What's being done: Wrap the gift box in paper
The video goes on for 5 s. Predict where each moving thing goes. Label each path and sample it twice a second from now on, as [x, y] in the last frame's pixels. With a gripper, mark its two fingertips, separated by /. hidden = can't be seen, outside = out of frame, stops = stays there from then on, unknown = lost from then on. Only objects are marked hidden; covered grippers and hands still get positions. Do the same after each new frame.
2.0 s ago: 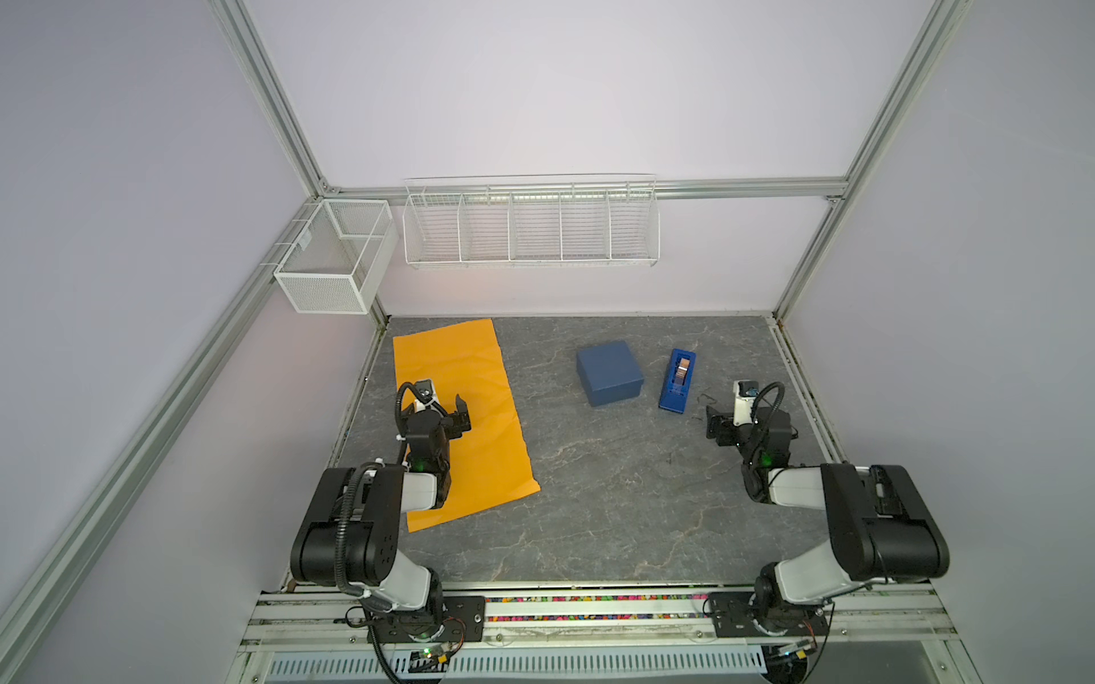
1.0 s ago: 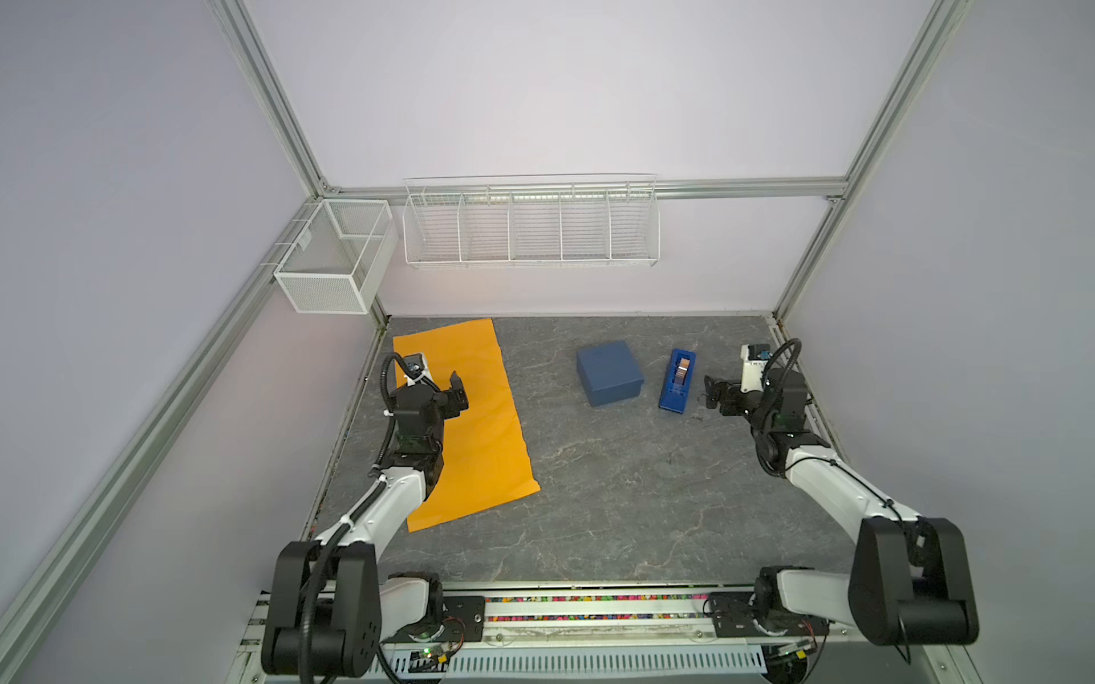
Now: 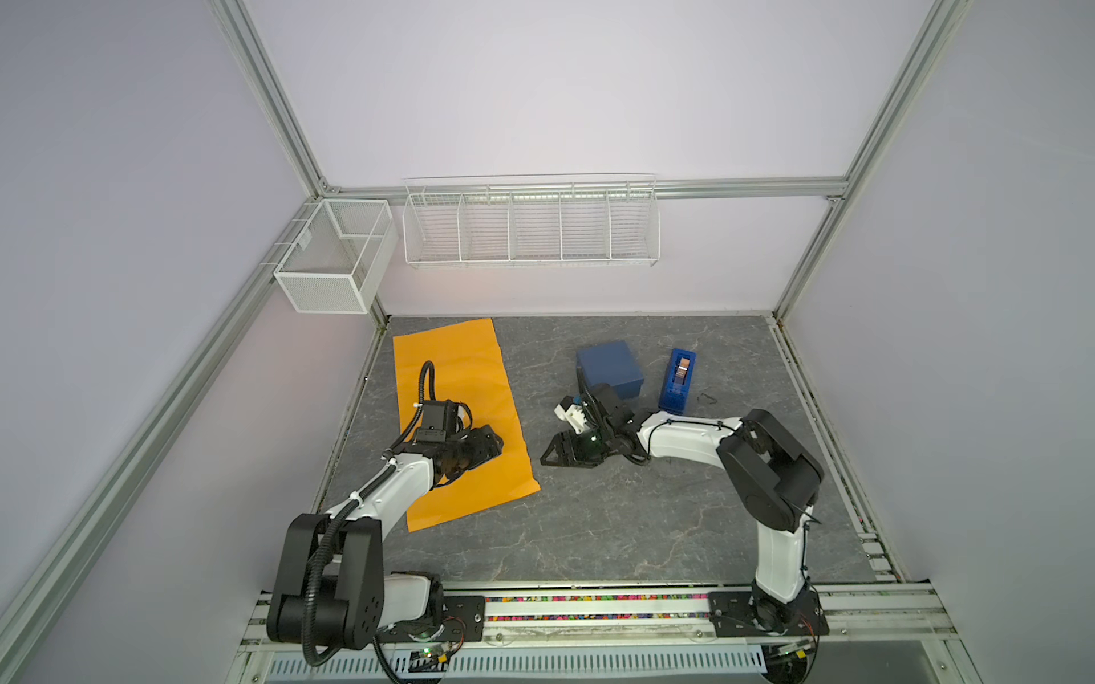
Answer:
orange wrapping paper: [459, 419] [459, 419] [459, 419] [468, 428] [517, 459] [567, 461] [581, 459] [586, 473] [586, 471] [589, 467] [592, 477]
robot's left gripper: [472, 459]/[501, 443] [473, 469]/[502, 452] [473, 469]/[502, 452] [473, 467]/[502, 450] [483, 431]/[512, 416] [516, 436]/[542, 424] [532, 454]/[560, 444] [532, 474]/[562, 461] [472, 437]/[506, 423] [474, 469]/[508, 455] [482, 498]/[516, 481]
robot's right gripper: [541, 462]/[559, 463] [520, 474]/[535, 477] [511, 479]/[517, 481] [527, 489]/[528, 490] [600, 517]/[601, 516] [664, 480]/[666, 479] [681, 438]/[683, 438] [696, 440]/[699, 439] [692, 433]/[696, 430] [685, 418]/[688, 416] [686, 429]/[690, 428]

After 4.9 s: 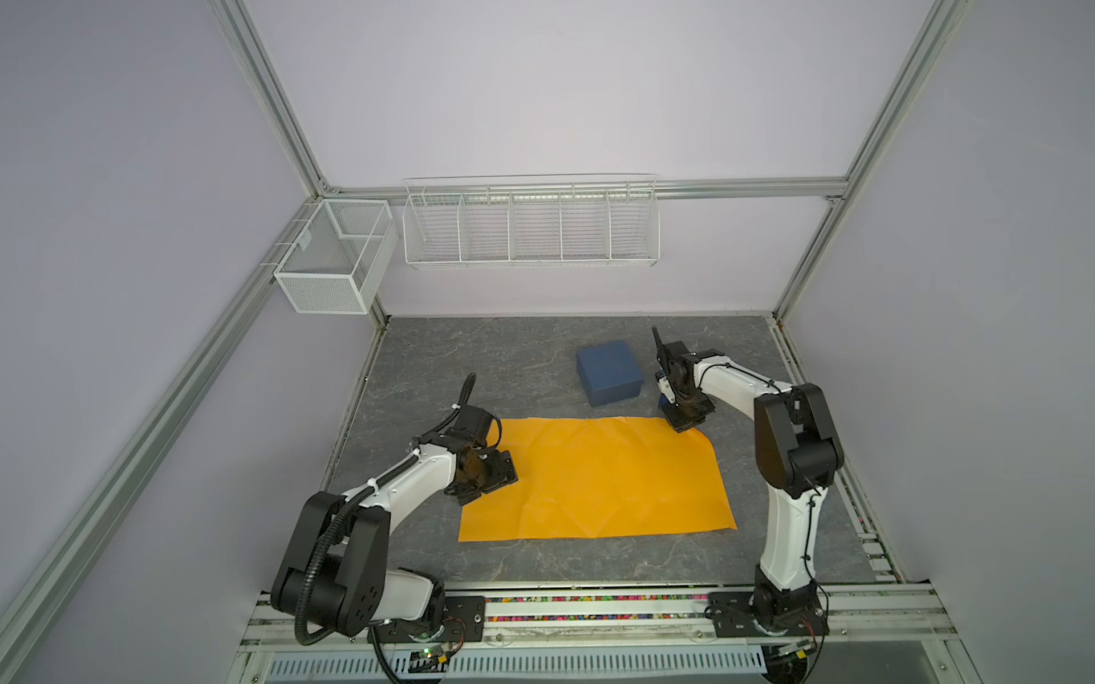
blue gift box: [609, 371] [609, 371] [609, 371] [609, 371] [609, 371] [609, 371] [609, 371] [609, 371] [596, 375] [587, 377] [581, 378]
robot's left gripper: [481, 494]/[515, 477] [476, 505]/[511, 488] [481, 480]/[516, 465] [479, 477]/[513, 462] [479, 472]/[512, 457] [483, 454]/[515, 438] [491, 428]/[523, 412] [513, 404]/[540, 388] [533, 376]/[558, 360] [546, 366]/[569, 354] [548, 362]/[570, 352]
robot's right gripper: [685, 428]/[689, 426] [691, 433]/[698, 431] [706, 429]/[737, 428] [670, 441]/[693, 453] [668, 439]/[688, 451] [674, 431]/[695, 443] [657, 382]/[677, 391] [634, 358]/[651, 366] [612, 376]/[624, 381] [598, 376]/[610, 382] [600, 362]/[607, 367]

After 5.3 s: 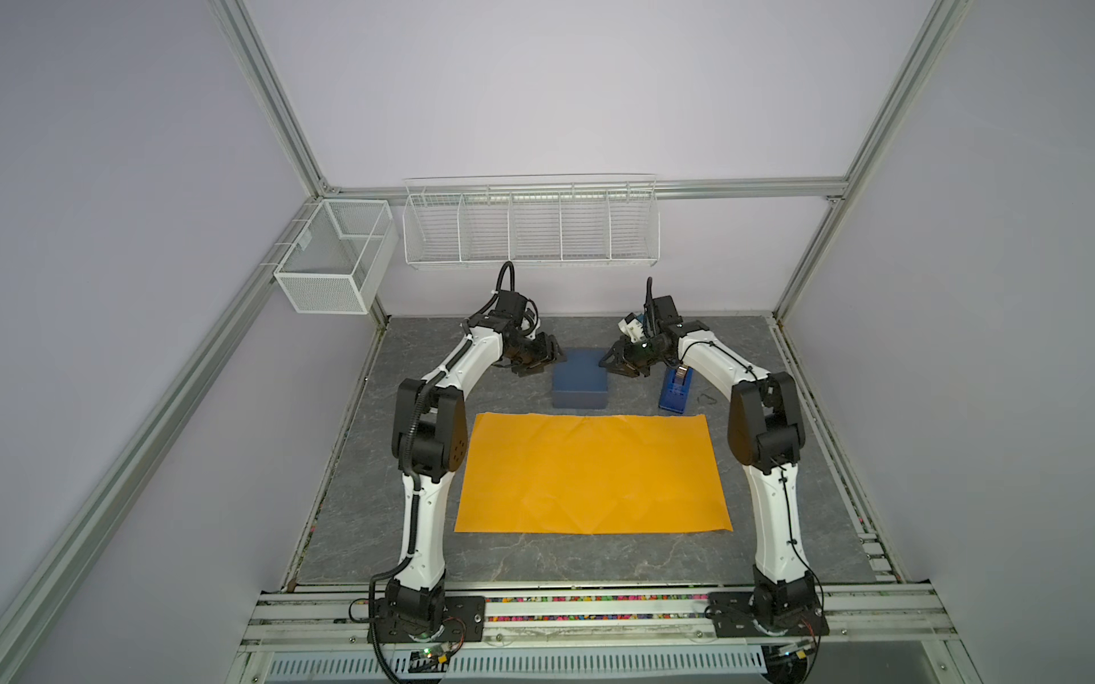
blue gift box: [580, 378] [578, 378] [580, 377] [581, 376] [584, 374] [586, 372] [583, 373] [579, 376] [594, 439] [594, 453] [592, 459]
robot's left gripper: [546, 369]/[567, 359] [546, 372]/[567, 363] [546, 377]/[568, 368] [546, 382]/[571, 370] [552, 385]/[578, 369] [558, 383]/[581, 366] [562, 379]/[580, 365] [554, 388]/[571, 372] [567, 448]/[587, 435] [567, 463]/[587, 450] [571, 467]/[589, 453]
robot's right gripper: [599, 365]/[607, 369] [600, 368]/[608, 372] [601, 372]/[606, 375] [606, 373]/[609, 374] [609, 373]/[612, 374] [613, 373]/[615, 375] [616, 375]/[620, 378] [637, 378]/[644, 383] [650, 403]/[659, 407] stops

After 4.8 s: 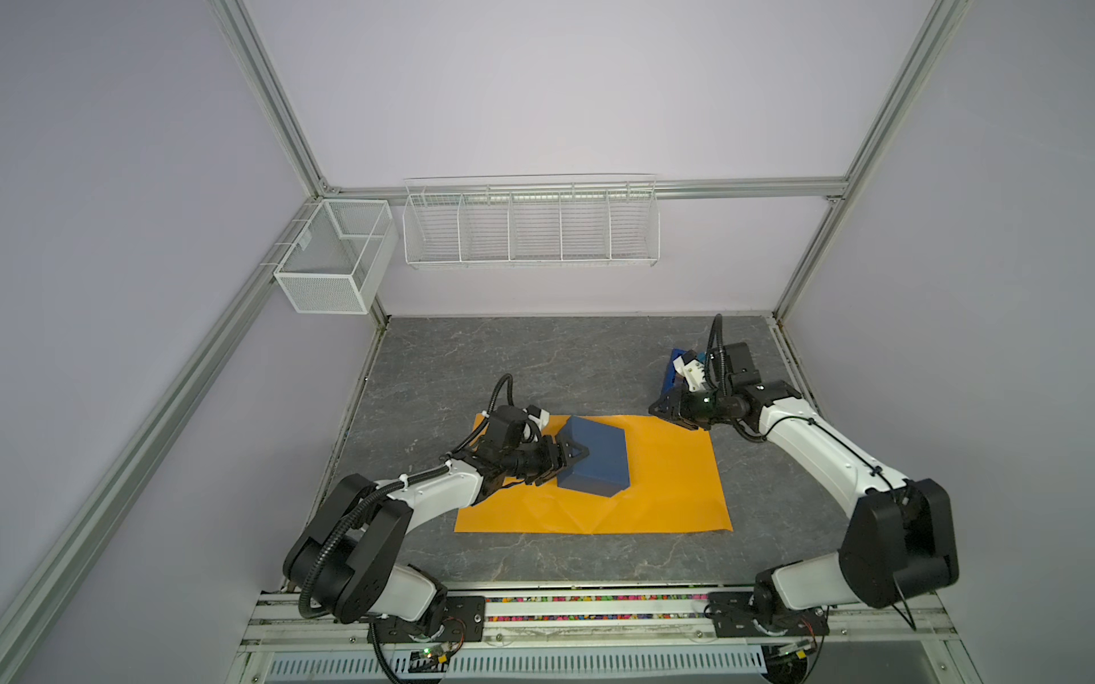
robot's left gripper: [567, 466]/[586, 453] [564, 474]/[589, 457] [551, 471]/[583, 456] [555, 467]/[587, 453] [560, 459]/[592, 445] [557, 462]/[589, 448] [557, 462]/[589, 448] [557, 463]/[589, 449] [558, 465]/[590, 452] [554, 471]/[587, 457] [552, 441]/[586, 431]
robot's right gripper: [649, 411]/[658, 415] [649, 411]/[658, 415] [632, 429]/[646, 433] [610, 460]/[628, 466] [606, 458]/[622, 465] [604, 457]/[620, 464] [602, 457]/[618, 464] [603, 458]/[620, 464] [603, 456]/[619, 462] [603, 456]/[620, 462] [636, 432]/[653, 441]

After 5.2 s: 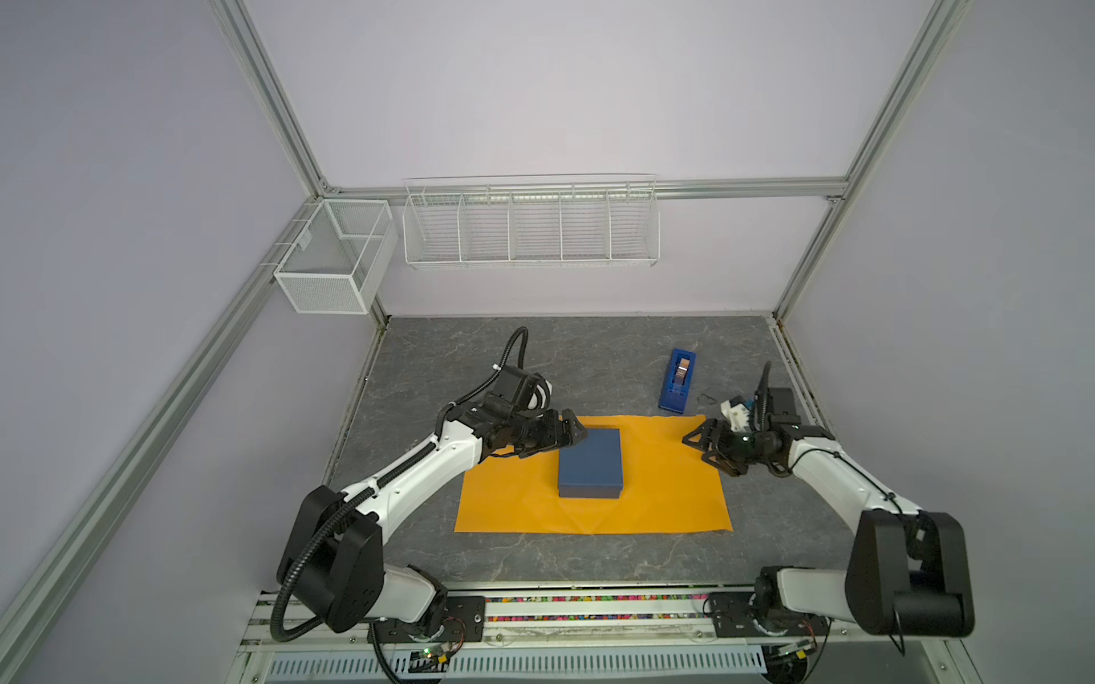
orange wrapping paper: [592, 472] [592, 472] [592, 472] [592, 472] [591, 474] [589, 474] [573, 472] [566, 471] [563, 470] stops
robot's left gripper: [551, 443]/[585, 433] [549, 466]/[583, 454] [558, 464]/[590, 451] [558, 464]/[590, 452] [556, 466]/[589, 453] [554, 465]/[587, 453] [565, 441]/[595, 430] [592, 439]/[615, 430] [592, 434]/[602, 430] [594, 433]/[596, 432] [584, 426]/[585, 426]
robot's right gripper: [682, 441]/[701, 458] [708, 470]/[733, 501] [700, 467]/[718, 497] [700, 462]/[716, 490] [704, 480]/[715, 499] [703, 484]/[704, 486] [654, 465]/[655, 465] [605, 472]/[607, 472] [597, 478]/[598, 478] [590, 471]/[607, 472] [616, 452]/[641, 455]

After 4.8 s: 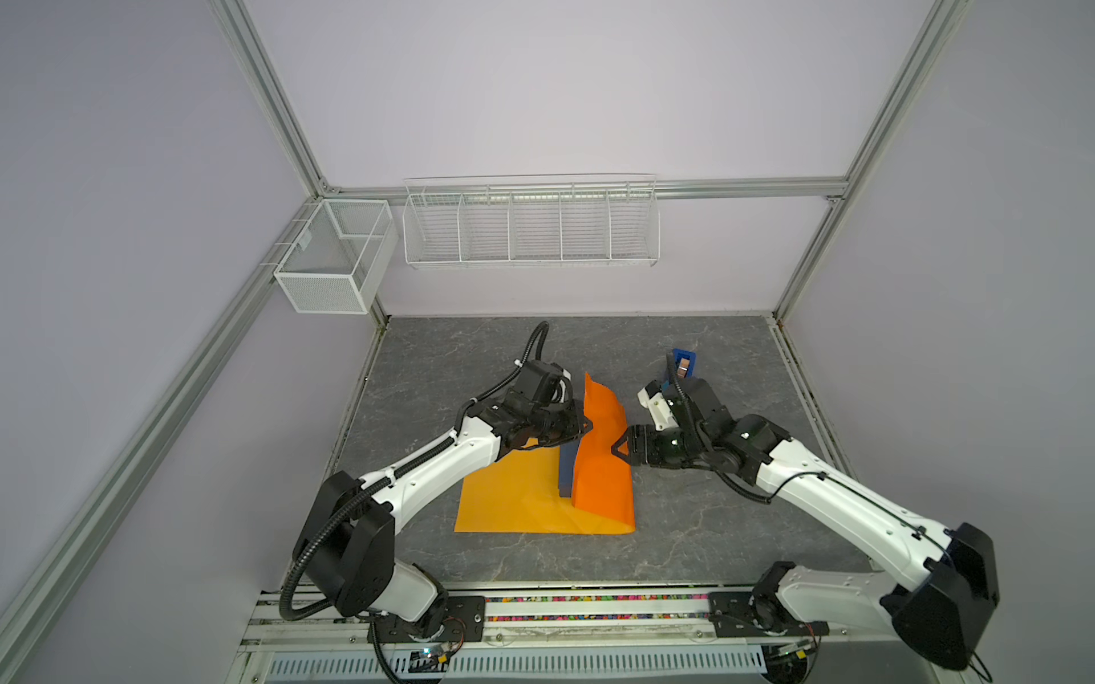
robot's left gripper: [589, 426]/[591, 425] [576, 429]/[577, 429] [567, 435]/[568, 435] [539, 441]/[560, 434] [551, 466]/[572, 457] [560, 462]/[574, 456] stops
robot's right gripper: [612, 450]/[637, 453] [609, 462]/[624, 464] [594, 464]/[605, 466] [593, 465]/[604, 467] [592, 465]/[603, 467] [593, 463]/[606, 465] [619, 443]/[641, 449] [614, 457]/[628, 462] [620, 445]/[636, 450] [591, 450]/[600, 454] [591, 452]/[598, 455]

